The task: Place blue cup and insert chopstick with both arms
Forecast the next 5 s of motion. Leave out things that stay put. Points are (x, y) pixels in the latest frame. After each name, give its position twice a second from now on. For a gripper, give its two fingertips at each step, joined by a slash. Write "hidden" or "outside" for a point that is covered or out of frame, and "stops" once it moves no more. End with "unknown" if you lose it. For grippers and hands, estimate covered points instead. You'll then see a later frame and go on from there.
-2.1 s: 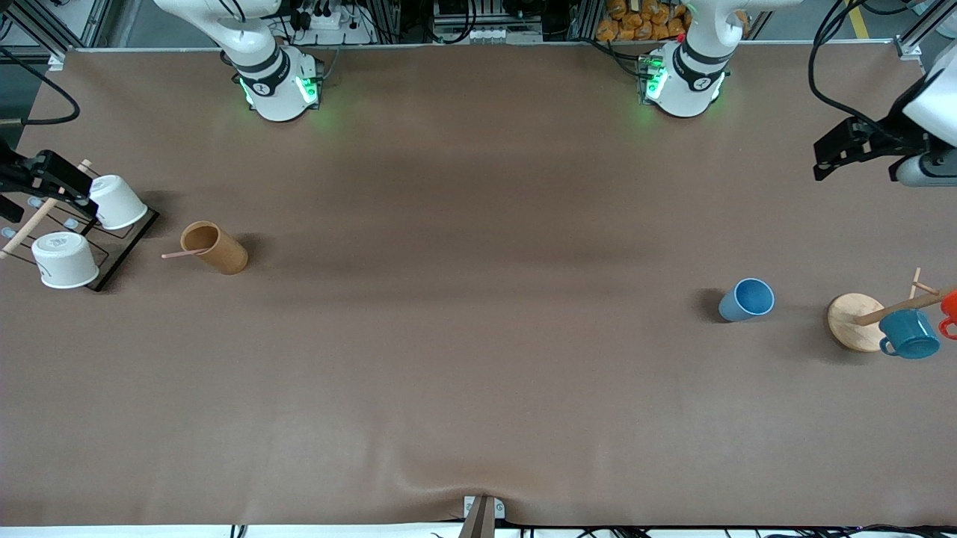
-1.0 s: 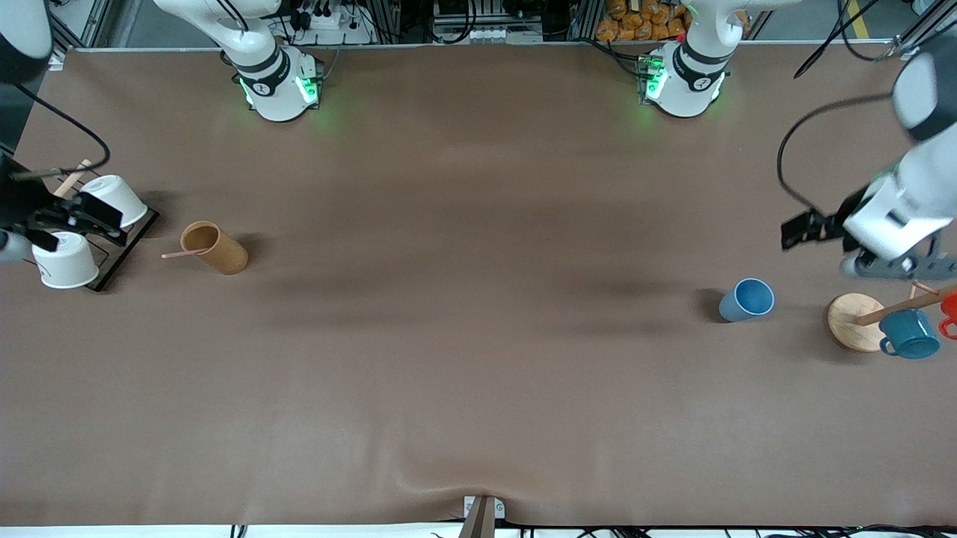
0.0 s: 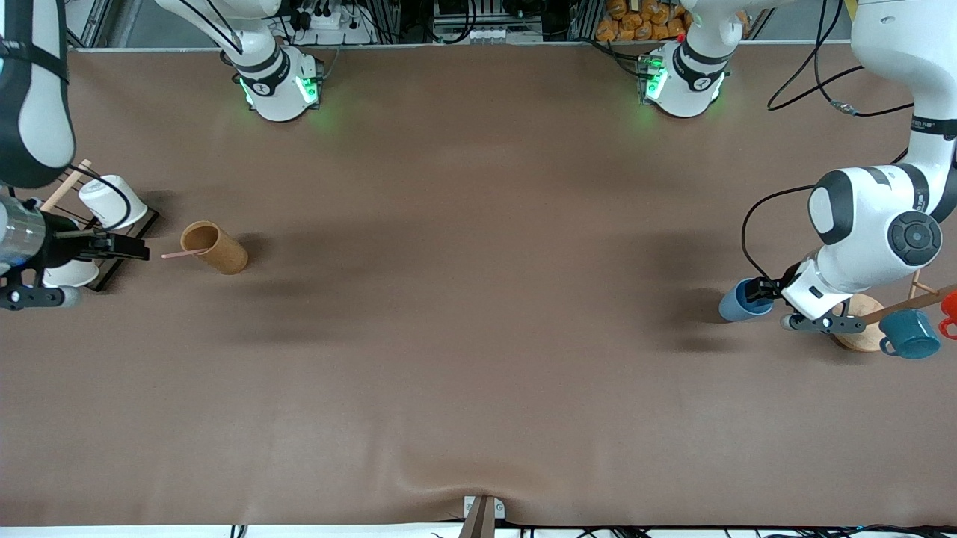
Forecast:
blue cup: (746, 300) (746, 300) (729, 296) (649, 277) (550, 255) (491, 242) (479, 239) stops
robot's left gripper: (749, 298)/(787, 300) (754, 301)/(773, 301) (753, 301)/(755, 301) (668, 279)/(670, 279) (547, 249)/(549, 249) (505, 238)/(507, 238) (492, 235)/(496, 234) (476, 236)/(508, 233) (533, 245)/(579, 231) (634, 252)/(686, 235) (728, 247)/(789, 238)
robot's right gripper: (91, 255)/(144, 254) (111, 256)/(161, 254) (121, 259)/(167, 260) (137, 261)/(172, 263) (148, 259)/(177, 260) (160, 255)/(179, 256) (165, 255)/(178, 255) (170, 254)/(176, 255) (169, 253)/(174, 253) (166, 250)/(171, 251) (159, 246)/(164, 247)

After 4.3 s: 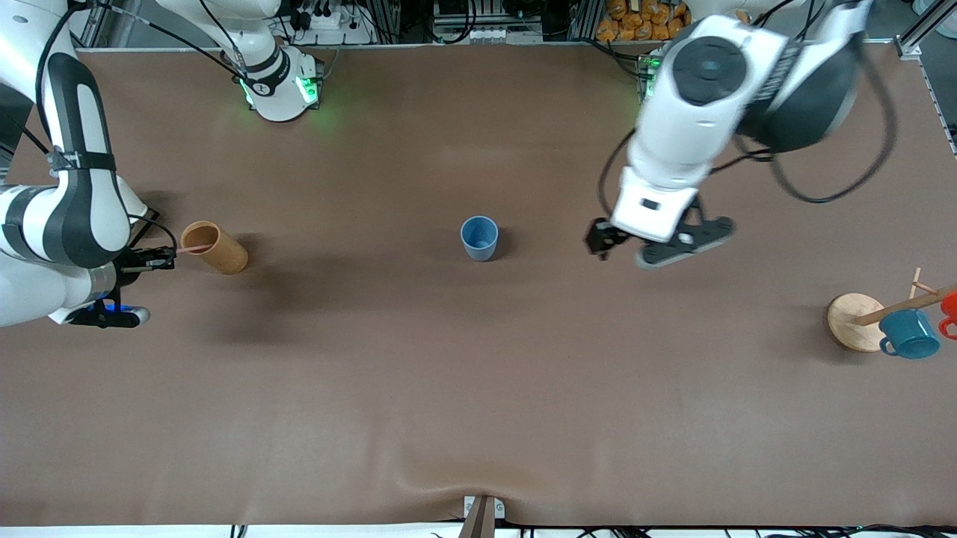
pink chopstick: (193, 248) (185, 247) (178, 246) (170, 245) (195, 237) (228, 230) (298, 220) (361, 215) (402, 218) (442, 222) (472, 227)
robot's left gripper: (601, 254)/(651, 236) (695, 250)/(753, 236) (812, 219)/(877, 218) (821, 200)/(888, 200) (826, 193)/(894, 193) (815, 193)/(882, 194) (817, 194)/(883, 194) (828, 196)/(893, 194) (827, 196)/(892, 194) (824, 195)/(889, 193) (816, 194)/(881, 193)
robot's right gripper: (167, 251)/(172, 251) (161, 248)/(166, 249) (153, 248)/(158, 248) (137, 245)/(142, 245) (136, 233)/(142, 233) (192, 228)/(198, 229) (267, 216)/(272, 218) (345, 205)/(350, 208) (408, 200)/(412, 203) (441, 197)/(445, 200) (459, 204)/(462, 208)

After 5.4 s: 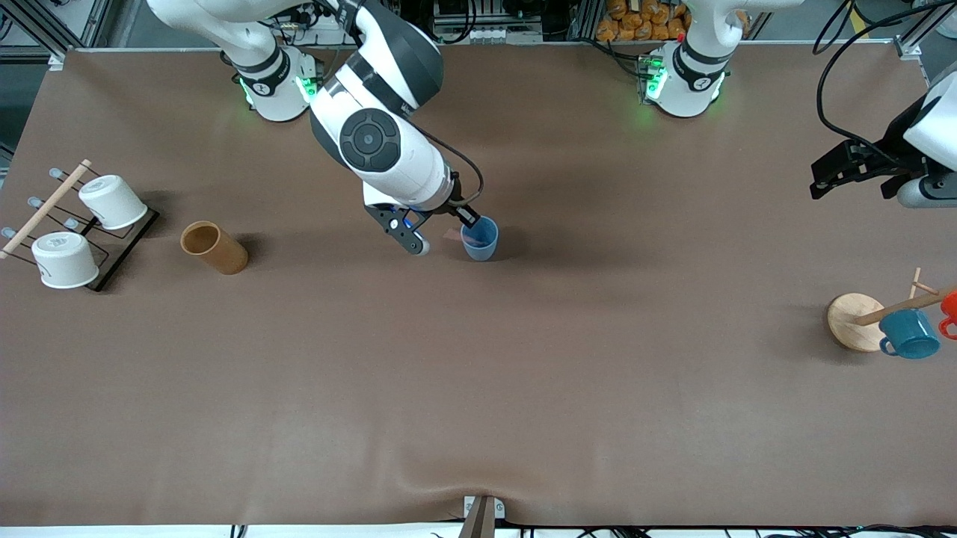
robot's right gripper: (457, 203)/(468, 213) (440, 195)/(473, 226) (390, 191)/(423, 229) (350, 196)/(393, 225) (288, 218)/(337, 238) (200, 242)/(253, 253) (134, 257)/(189, 262) (54, 248)/(114, 248) (45, 213)/(105, 214) (66, 204)/(125, 204) (54, 214)/(115, 214)

